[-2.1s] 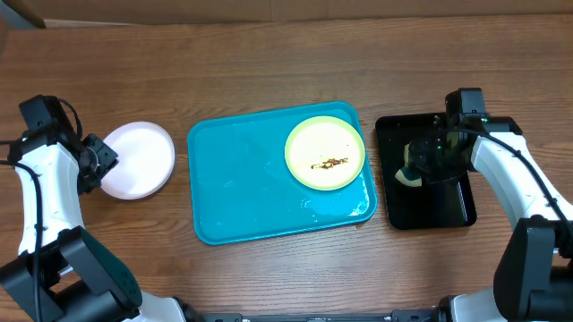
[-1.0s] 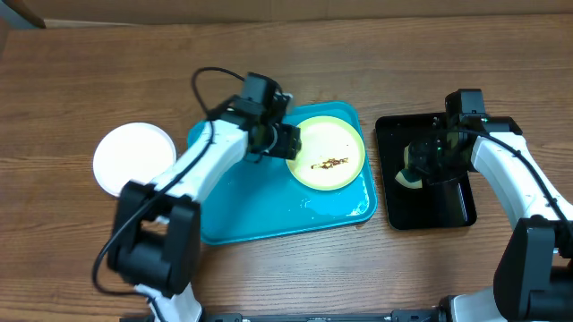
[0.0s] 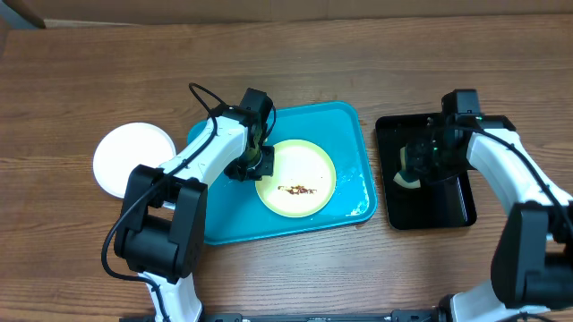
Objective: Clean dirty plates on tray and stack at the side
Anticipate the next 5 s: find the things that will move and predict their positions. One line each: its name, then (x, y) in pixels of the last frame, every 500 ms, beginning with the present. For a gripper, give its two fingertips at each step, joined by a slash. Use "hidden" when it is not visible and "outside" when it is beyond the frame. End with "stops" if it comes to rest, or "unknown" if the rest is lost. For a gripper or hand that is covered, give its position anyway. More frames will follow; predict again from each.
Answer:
green and yellow sponge: (408, 168) (399, 174) (400, 177) (403, 179) (389, 174) (390, 169) (391, 163) (360, 160) (307, 168) (287, 179) (298, 183)
robot's right gripper: (411, 173)/(411, 173) (405, 185)/(405, 185) (408, 184)/(408, 184) (402, 184)/(402, 184) (393, 178)/(393, 178) (406, 184)/(406, 184) (407, 174)/(407, 174) (368, 165)/(368, 165) (304, 175)/(304, 175) (286, 188)/(286, 188) (302, 196)/(302, 196)

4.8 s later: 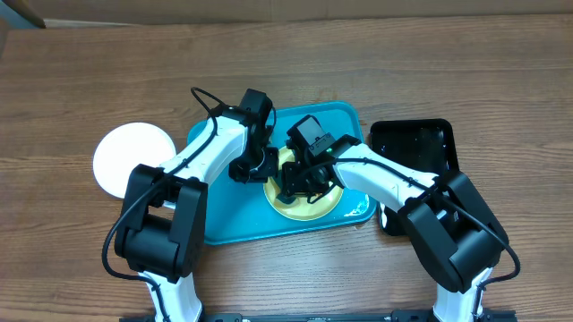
yellow plate: (303, 181) (304, 181) (305, 182) (284, 169) (263, 157) (244, 170) (262, 177) stops
green and yellow sponge: (286, 182) (311, 183) (333, 175) (369, 167) (405, 159) (405, 168) (396, 178) (397, 173) (409, 172) (405, 187) (395, 183)
robot's left gripper: (265, 181)/(265, 181) (265, 183)/(265, 183) (264, 184)/(265, 184) (255, 181)/(255, 181) (232, 158)/(233, 158) (222, 138)/(222, 138) (225, 134)/(225, 134) (239, 157)/(254, 158) (243, 161)/(257, 162) stops
robot's right gripper: (289, 192)/(289, 192) (318, 195)/(318, 195) (340, 184)/(340, 184) (357, 168)/(357, 168) (410, 159)/(410, 159) (414, 171)/(414, 171) (400, 186)/(400, 186) (395, 169)/(397, 170) (415, 182)/(417, 183) (403, 196)/(407, 197) (399, 176)/(402, 177)

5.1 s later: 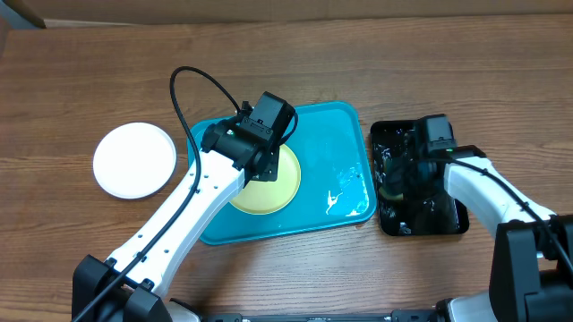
yellow plate: (262, 177) (262, 177) (262, 177) (262, 177) (261, 176) (261, 176) (261, 176) (262, 176) (263, 176) (265, 176) (239, 154)
robot's left gripper: (243, 163)/(256, 164) (241, 164)/(256, 166) (233, 166)/(251, 166) (231, 166)/(249, 166) (231, 166)/(249, 166) (230, 167)/(248, 167) (224, 167)/(253, 167) (212, 172)/(240, 170) (216, 183)/(236, 181) (228, 185)/(228, 185) (206, 163)/(206, 163)
robot's right gripper: (394, 185)/(397, 185) (385, 168)/(412, 173) (395, 159)/(412, 162) (394, 173)/(399, 175) (398, 187)/(404, 189) (402, 186)/(417, 191) (410, 178)/(430, 184) (411, 188)/(432, 194) stops

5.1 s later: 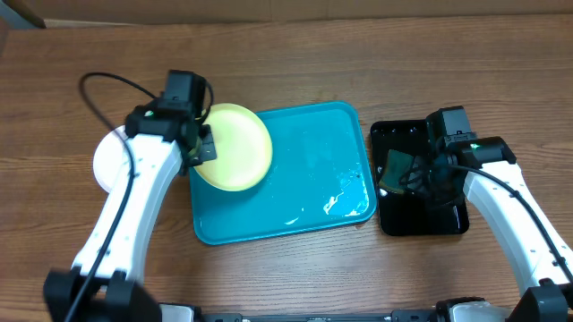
yellow plate: (231, 148) (172, 146) (130, 147) (135, 158) stops
robot's left gripper: (190, 155)/(190, 155) (123, 152)/(123, 152) (96, 172)/(96, 172) (107, 169)/(126, 150) (157, 189)/(200, 170) (154, 201)/(199, 186) (148, 209)/(197, 199) stops
robot's right gripper: (411, 188)/(433, 194) (411, 188)/(433, 194) (411, 188)/(433, 194) (410, 183)/(432, 189) (386, 174)/(429, 180) (399, 171)/(444, 178) (422, 194)/(471, 201) (422, 194)/(471, 201) (434, 192)/(486, 199) (456, 200)/(514, 202) (439, 171)/(491, 171)

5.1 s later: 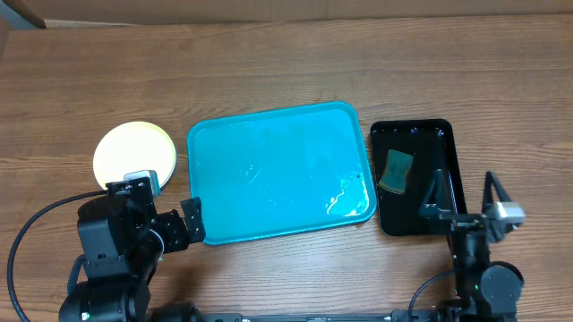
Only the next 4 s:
robot's left gripper: (149, 211)/(198, 201) (149, 211)/(198, 201) (149, 211)/(198, 201) (149, 211)/(197, 201) (161, 206)/(211, 206) (170, 186)/(215, 187) stops
robot's right gripper: (434, 173)/(484, 173) (418, 183)/(467, 180) stops

